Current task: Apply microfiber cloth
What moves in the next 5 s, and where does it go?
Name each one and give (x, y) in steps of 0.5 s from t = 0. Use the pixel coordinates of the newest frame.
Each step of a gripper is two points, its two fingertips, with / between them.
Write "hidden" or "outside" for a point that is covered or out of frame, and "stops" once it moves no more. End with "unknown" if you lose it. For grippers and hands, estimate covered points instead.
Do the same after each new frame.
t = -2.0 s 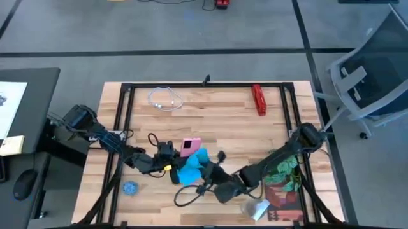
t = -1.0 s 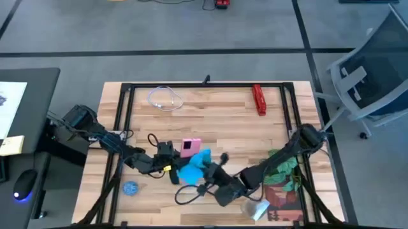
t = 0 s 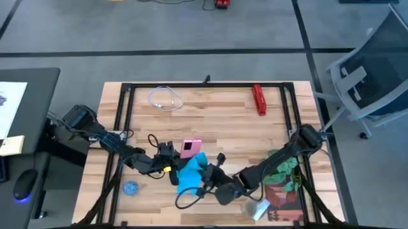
right gripper: (198, 166)/(196, 170) (191, 170)/(190, 173) (201, 165)/(200, 168) (198, 158)/(196, 161) (196, 154)/(194, 158) (200, 163)/(198, 167) (204, 169)/(202, 172) (204, 168)/(202, 171) stops

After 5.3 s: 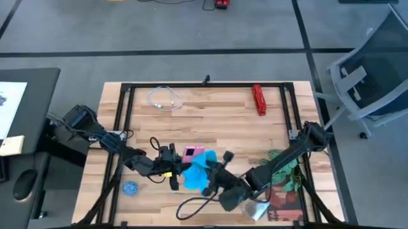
blue microfiber cloth: (199, 170) (199, 168) (199, 167) (197, 167) (195, 166) (197, 168) (199, 177) (197, 180) (195, 178) (201, 179) (205, 182)
right gripper: (205, 165)/(203, 168) (205, 165)/(202, 168) (204, 164)/(201, 167) (200, 165)/(198, 168) (197, 165)/(195, 168) (200, 168)/(198, 171) (203, 178)/(201, 182) (200, 181)/(198, 184) (197, 176)/(195, 179) (205, 178)/(204, 181) (208, 180)/(207, 184)

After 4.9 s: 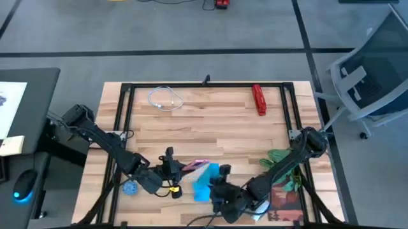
pink smartphone: (192, 167) (188, 167) (184, 167) (181, 167) (181, 167) (180, 165) (181, 161) (182, 158) (179, 155) (170, 149) (164, 148)
blue microfiber cloth: (206, 182) (201, 181) (196, 180) stops
left gripper: (189, 167)/(192, 170) (185, 167)/(187, 171) (181, 167)/(182, 171) (179, 167)/(179, 172) (179, 166)/(178, 172) (177, 160)/(176, 172) (179, 157)/(178, 167) (184, 157)/(185, 161) (181, 155)/(183, 158) (171, 150)/(172, 152) (164, 149)/(165, 152)
right gripper: (210, 181)/(208, 185) (202, 174)/(202, 180) (194, 168)/(197, 176) (187, 163)/(191, 172) (186, 163)/(186, 170) (186, 163)/(185, 168) (185, 161)/(185, 165) (184, 157)/(185, 163) (185, 157)/(186, 167) (185, 160)/(187, 172) (184, 161)/(187, 174)

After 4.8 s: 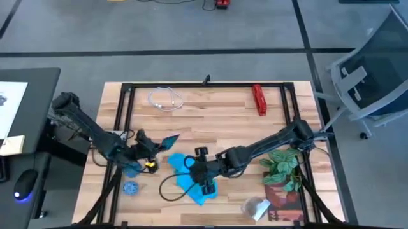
pink smartphone: (164, 145) (163, 153) (163, 155) (167, 157) (174, 158) (175, 160) (175, 161) (176, 163) (177, 164) stops
blue microfiber cloth: (193, 180) (193, 180) (193, 180) (181, 174) (180, 165) (180, 167) (179, 167) (178, 169) (179, 169) (180, 169) (188, 170)
left gripper: (164, 146)/(166, 149) (163, 154)/(163, 157) (163, 156)/(163, 158) (166, 159)/(165, 161) (171, 161)/(171, 164) (173, 163)/(172, 166) (173, 163)/(173, 167) (174, 165)/(173, 169) (174, 166)/(173, 170) (174, 168)/(173, 171) (175, 171)/(174, 173)
right gripper: (186, 162)/(187, 175) (183, 160)/(186, 172) (184, 162)/(185, 167) (185, 163)/(185, 166) (183, 156)/(182, 158) (177, 156)/(175, 159) (175, 152)/(173, 154) (178, 153)/(177, 156) (183, 154)/(181, 156) (184, 155)/(182, 157) (192, 162)/(190, 164)

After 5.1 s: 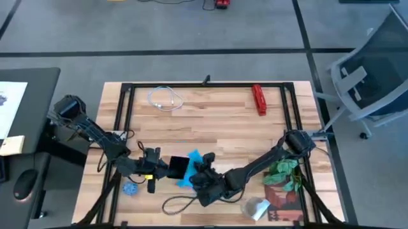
pink smartphone: (178, 167) (177, 157) (178, 158) (178, 158) (178, 159) (176, 166) (179, 165) (180, 167) (179, 169) stops
blue microfiber cloth: (190, 170) (189, 181) (181, 177) (176, 177) (184, 173) (206, 148) (217, 137) (215, 152) stops
left gripper: (175, 171)/(175, 174) (176, 161)/(175, 164) (177, 160)/(176, 164) (177, 160)/(177, 163) (176, 162)/(176, 165) (175, 170)/(175, 173) (178, 170)/(177, 172) (180, 172)/(178, 175) (180, 177)/(177, 179) (179, 175)/(175, 176) (172, 147)/(170, 149)
right gripper: (194, 163)/(193, 165) (191, 177)/(189, 180) (183, 168)/(182, 170) (179, 165)/(178, 168) (188, 161)/(186, 164) (208, 142)/(206, 144) (221, 140)/(219, 141) (225, 151)/(223, 153) (243, 145)/(241, 151) (257, 140)/(257, 149) (260, 138)/(260, 144)

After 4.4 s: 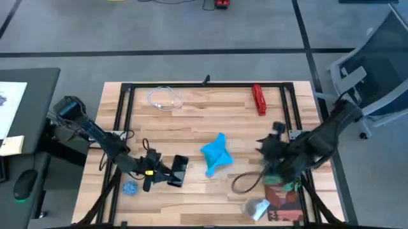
left gripper: (180, 180)/(176, 182) (174, 153)/(171, 154) (167, 125)/(167, 127) (154, 118)/(154, 120) (156, 118)/(156, 120) (160, 129)/(160, 131) stops
right gripper: (257, 141)/(256, 149) (260, 139)/(259, 145) (263, 137)/(263, 140) (259, 139)/(259, 141) (256, 137)/(256, 138) stops

